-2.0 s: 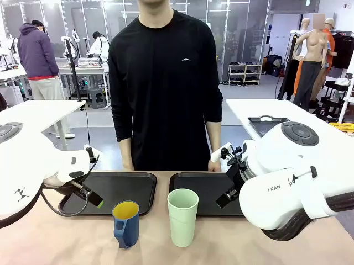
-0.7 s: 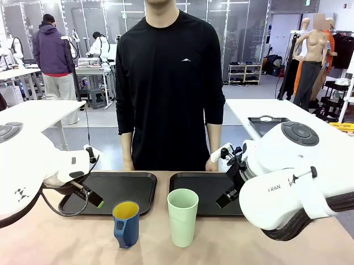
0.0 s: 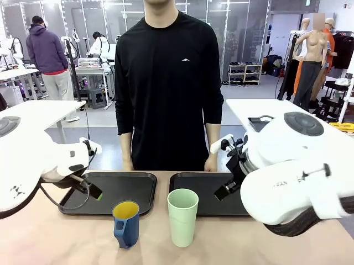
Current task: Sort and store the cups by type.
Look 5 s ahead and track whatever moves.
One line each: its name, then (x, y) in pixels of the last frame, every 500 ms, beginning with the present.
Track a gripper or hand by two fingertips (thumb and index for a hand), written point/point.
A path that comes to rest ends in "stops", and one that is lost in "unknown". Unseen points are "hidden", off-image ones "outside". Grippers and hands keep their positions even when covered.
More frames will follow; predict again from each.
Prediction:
hand on the left: (134, 174)/(131, 182) (134, 174)/(131, 182) (134, 174)/(131, 182) (134, 174)/(131, 182) (133, 175)/(130, 182) (132, 175)/(129, 182) (132, 175)/(129, 182) (132, 175)/(129, 182) (131, 174)/(128, 182) (128, 174)/(124, 181) (125, 174)/(121, 181)
hand on the right: (205, 173)/(210, 180) (205, 173)/(210, 180) (205, 173)/(209, 180) (205, 173)/(209, 180) (204, 174)/(208, 180) (203, 174)/(207, 181) (202, 174)/(207, 181) (189, 157)/(195, 163) (178, 134)/(185, 137) (173, 144)/(188, 162) (170, 143)/(184, 161)
robot's left gripper: (99, 198)/(80, 187) (101, 187)/(74, 182) (107, 184)/(79, 179) (107, 184)/(78, 180) (86, 171)/(59, 171) (78, 167)/(56, 167) (80, 163)/(59, 161) stops
robot's right gripper: (239, 185)/(219, 198) (254, 172)/(226, 181) (255, 168)/(225, 177) (255, 169)/(225, 177) (267, 168)/(238, 173) (265, 165)/(239, 168) (261, 162)/(237, 165) stops

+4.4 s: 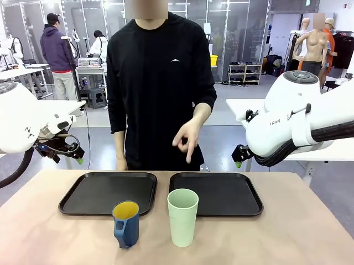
robot's right gripper: (262, 162)/(238, 165) (262, 162)/(238, 165) (262, 162)/(238, 165) (262, 162)/(238, 165) (263, 161)/(241, 168) (284, 159)/(275, 179) (286, 157)/(286, 181) (286, 158)/(286, 181) (264, 182)/(270, 205) (238, 195)/(245, 218) (218, 196)/(223, 218)

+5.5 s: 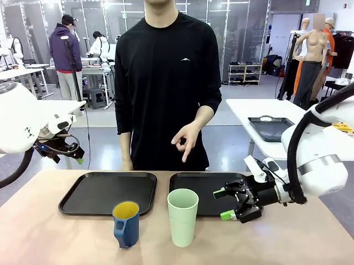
hand on the right: (172, 142)/(184, 162) (171, 143)/(183, 162) (171, 143)/(182, 162) (171, 144)/(182, 163) (170, 145)/(181, 164) (169, 145)/(179, 165) (168, 146)/(179, 165) (168, 145)/(179, 165) (170, 147)/(182, 166) (196, 165)/(203, 172) (202, 170)/(208, 175)
robot's right gripper: (214, 197)/(220, 216) (213, 198)/(219, 218) (213, 198)/(219, 218) (201, 211)/(208, 231) (192, 213)/(198, 232) (185, 205)/(192, 225) (180, 210)/(187, 230) (175, 213)/(182, 233) (173, 213)/(179, 233) (171, 216)/(175, 233) (170, 217)/(174, 232)

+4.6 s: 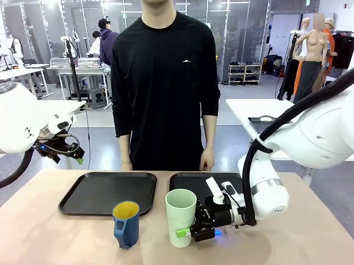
light green tumbler: (181, 218) (183, 214) (185, 211) (188, 207) (188, 207) (188, 207) (188, 207) (188, 207) (174, 195) (158, 181) (141, 168)
hand on the left: (132, 176)/(129, 183) (132, 176)/(129, 183) (132, 176)/(129, 183) (132, 176)/(129, 183) (132, 175)/(129, 182) (132, 170)/(127, 178) (133, 159)/(124, 173) (133, 148)/(120, 167) (136, 146)/(122, 166) (138, 147)/(125, 167) (141, 147)/(128, 167)
hand on the right: (201, 169)/(207, 173) (202, 171)/(208, 175) (203, 172)/(208, 178) (204, 174)/(208, 181) (203, 174)/(207, 181) (202, 173)/(206, 180) (200, 170)/(204, 175) (198, 167)/(202, 171) (200, 168)/(204, 172) (203, 169)/(207, 175) (205, 171)/(209, 177)
robot's right gripper: (170, 217)/(174, 232) (171, 216)/(175, 233) (174, 216)/(178, 234) (178, 205)/(182, 224) (178, 206)/(182, 225) (178, 206)/(182, 225) (178, 206)/(182, 225) (178, 206)/(182, 225) (176, 199)/(179, 217) (158, 179)/(159, 195) (134, 167)/(132, 180)

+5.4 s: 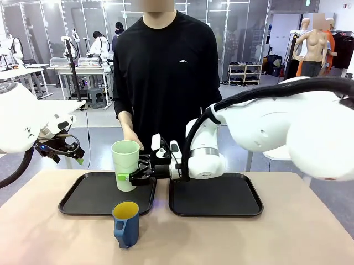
light green tumbler: (126, 165) (119, 170) (117, 175) (119, 178) stops
hand on the left: (143, 149)/(129, 168) (142, 149)/(129, 168) (142, 149)/(128, 168) (142, 150)/(128, 168) (143, 150)/(128, 168) (138, 154)/(127, 170) (132, 165)/(126, 176) (131, 172)/(128, 180) stops
robot's right gripper: (122, 164)/(118, 177) (115, 170)/(110, 182) (115, 174)/(110, 186) (116, 177)/(111, 188) (119, 176)/(113, 189) (121, 176)/(115, 189) (131, 175)/(125, 188) (141, 174)/(136, 186) (141, 175)/(135, 187) (141, 174)/(135, 186) (144, 172)/(139, 185)

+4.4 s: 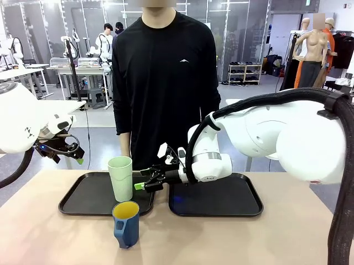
hand on the left: (131, 173)/(127, 181) (130, 172)/(127, 179) (130, 170)/(126, 178) (130, 169)/(126, 177) (123, 73)/(115, 65) (141, 131)/(124, 156) (141, 147)/(126, 174) (141, 153)/(125, 180) (141, 155)/(124, 181) (144, 155)/(127, 182) (145, 156)/(128, 183)
hand on the right: outside outside outside (202, 171)/(207, 177) (202, 171)/(207, 177) (199, 169)/(204, 173) (197, 165)/(200, 168) (197, 166)/(201, 170) (203, 170)/(208, 174) stops
robot's left gripper: (81, 163)/(60, 161) (81, 163)/(60, 161) (81, 163)/(60, 161) (81, 163)/(60, 161) (81, 163)/(60, 161) (81, 163)/(60, 161) (81, 163)/(60, 161) (81, 163)/(60, 161) (81, 165)/(61, 161) (55, 182)/(52, 166) (39, 203)/(52, 183)
robot's right gripper: (141, 174)/(135, 186) (141, 174)/(136, 186) (173, 168)/(169, 185) (229, 178)/(226, 197) (256, 183)/(254, 204) stops

